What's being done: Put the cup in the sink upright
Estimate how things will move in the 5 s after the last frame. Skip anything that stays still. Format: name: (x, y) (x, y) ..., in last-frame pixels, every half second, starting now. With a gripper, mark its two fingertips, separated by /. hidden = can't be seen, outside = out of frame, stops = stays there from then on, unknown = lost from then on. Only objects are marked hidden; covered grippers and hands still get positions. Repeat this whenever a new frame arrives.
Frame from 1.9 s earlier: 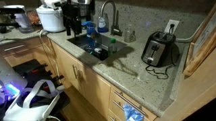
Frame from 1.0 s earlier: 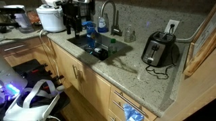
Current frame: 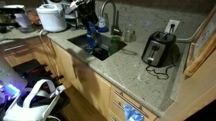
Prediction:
gripper: (97, 30)/(90, 31) (98, 31)/(91, 33) (98, 29)/(92, 32) (101, 31)/(94, 35) (100, 33)/(93, 38) (99, 36)/(92, 41) (99, 38)/(92, 43) (99, 36)/(93, 41) (99, 38)/(93, 43) (98, 41)/(92, 46) (98, 43)/(92, 48)

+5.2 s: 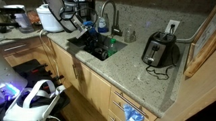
black mug with white lettering: (100, 53) (100, 53) (100, 53) (100, 53) (100, 53) (99, 52) (99, 49) (98, 48) (97, 48) (97, 49) (94, 50)
gripper: (98, 44)/(92, 48) (99, 44)/(93, 49) (97, 45)/(92, 49) (98, 45)/(93, 49) (100, 47)/(95, 51) (100, 48)/(98, 49) (100, 44)/(99, 44) (100, 44)/(99, 44) (99, 44)/(99, 44) (99, 45)/(99, 45) (96, 46)/(96, 46)

